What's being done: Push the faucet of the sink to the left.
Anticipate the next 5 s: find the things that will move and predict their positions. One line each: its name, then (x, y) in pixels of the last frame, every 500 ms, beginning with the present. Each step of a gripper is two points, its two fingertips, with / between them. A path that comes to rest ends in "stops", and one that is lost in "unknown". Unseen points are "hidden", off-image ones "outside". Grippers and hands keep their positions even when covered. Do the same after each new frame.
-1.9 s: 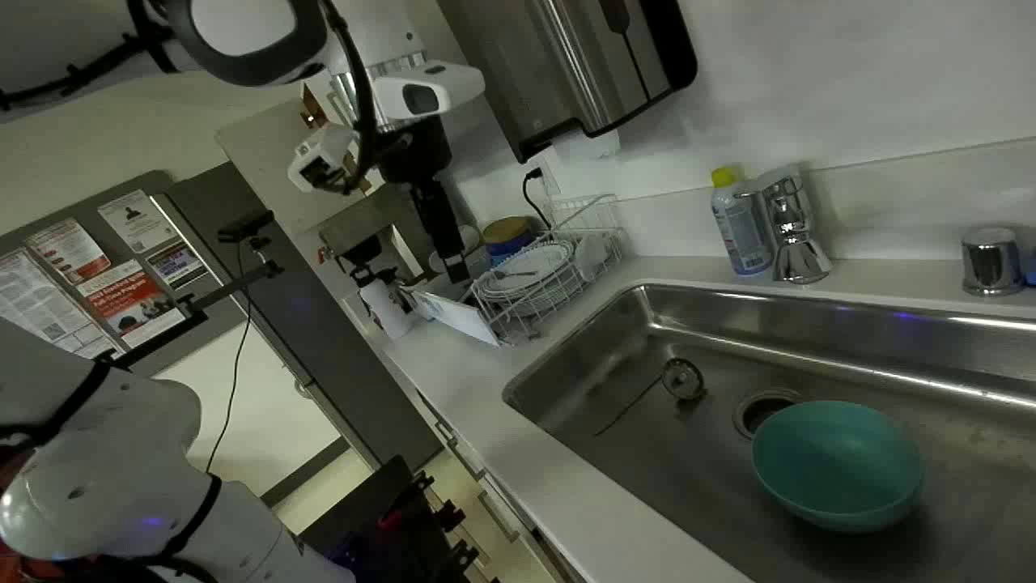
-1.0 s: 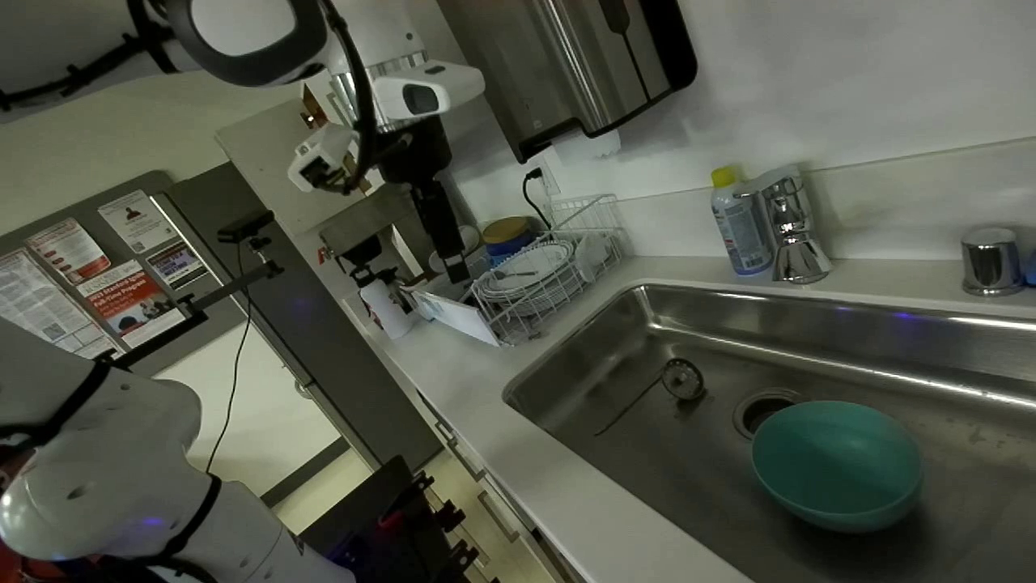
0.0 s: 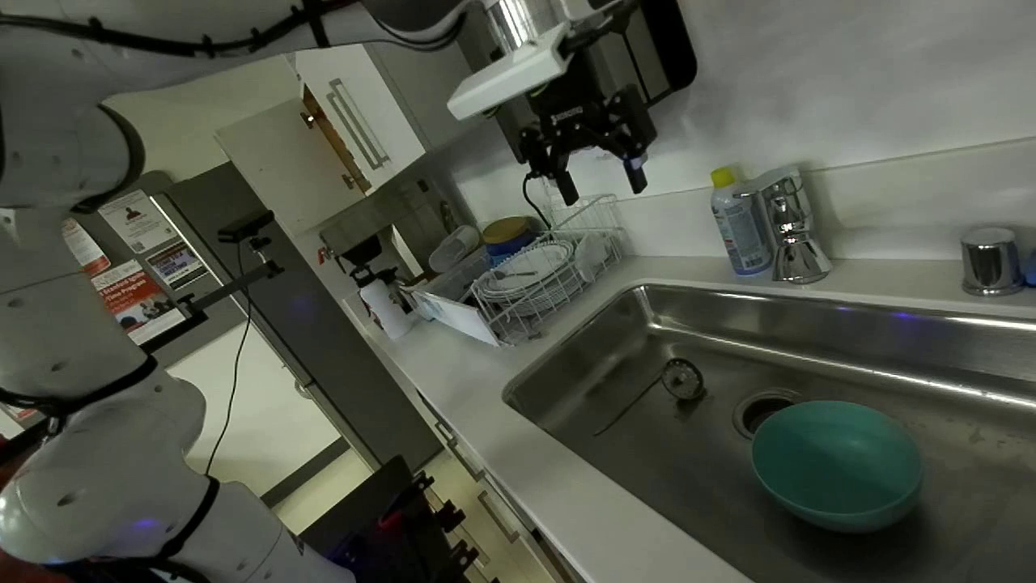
chrome faucet spout: (798, 254) (798, 254) (798, 254) (798, 254) (798, 254) (798, 254) (795, 254) (787, 254) (775, 254) (760, 254) (751, 254)
gripper: (640, 188)/(577, 201) (656, 182)/(589, 199) (758, 182)/(680, 208) (816, 200)/(732, 229) (817, 214)/(737, 243) (822, 224)/(742, 251) (819, 246)/(751, 267) (802, 255)/(765, 266) (784, 257)/(750, 268) (756, 261)/(724, 270) (738, 263)/(709, 271)

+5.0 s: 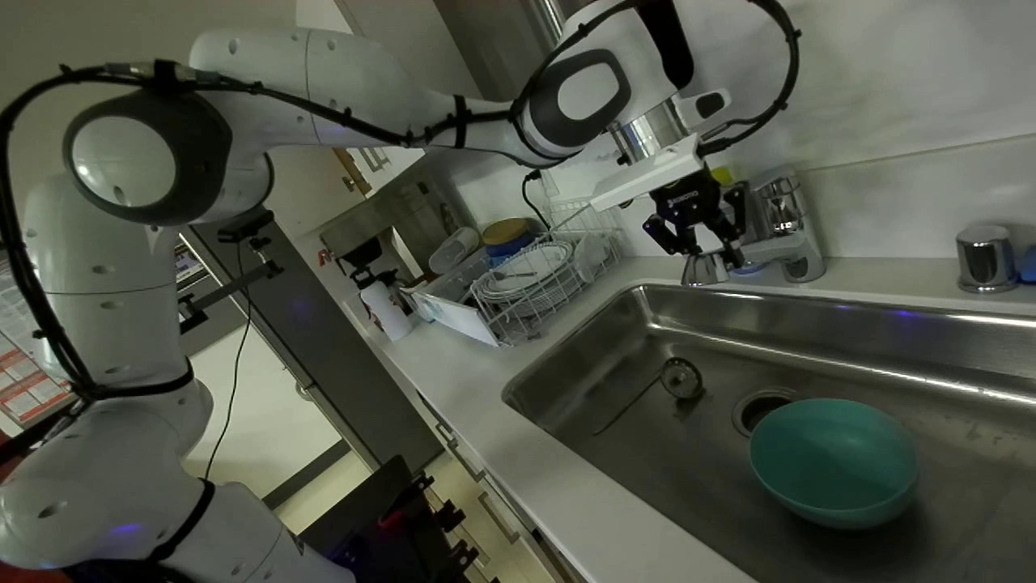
chrome faucet spout: (751, 254) (750, 254) (740, 254) (733, 254) (728, 253) stops
gripper: (738, 263)/(709, 271) (738, 264)/(709, 271) (715, 266)/(690, 269) (697, 265)/(676, 266) (687, 265)/(670, 264) (688, 265)/(670, 264) (683, 264)/(666, 262) (677, 263)/(662, 262) stops

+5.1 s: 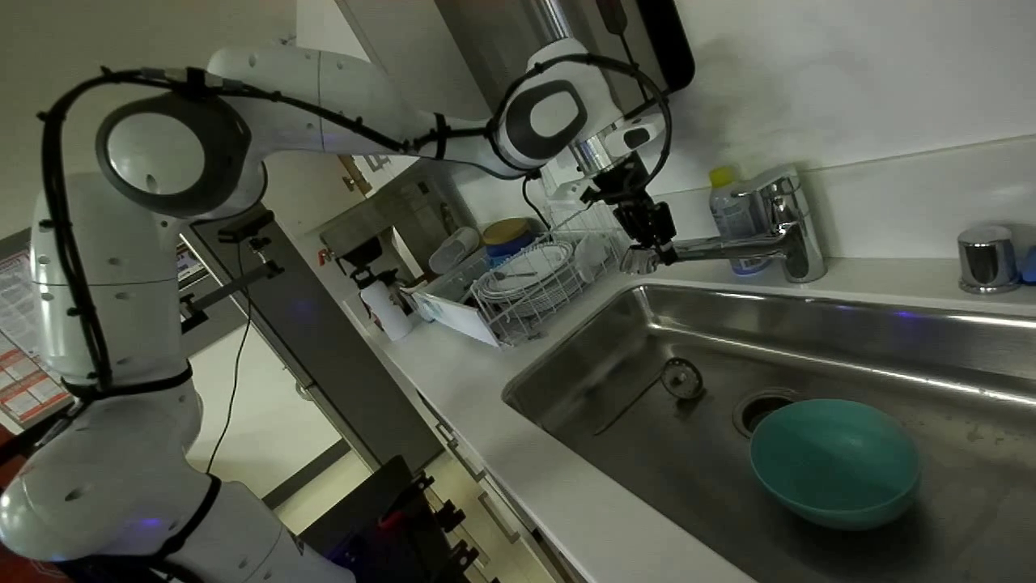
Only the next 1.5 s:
gripper: (672, 261)/(658, 258) (659, 259)/(628, 257) (659, 260)/(621, 256) (657, 254)/(614, 248)

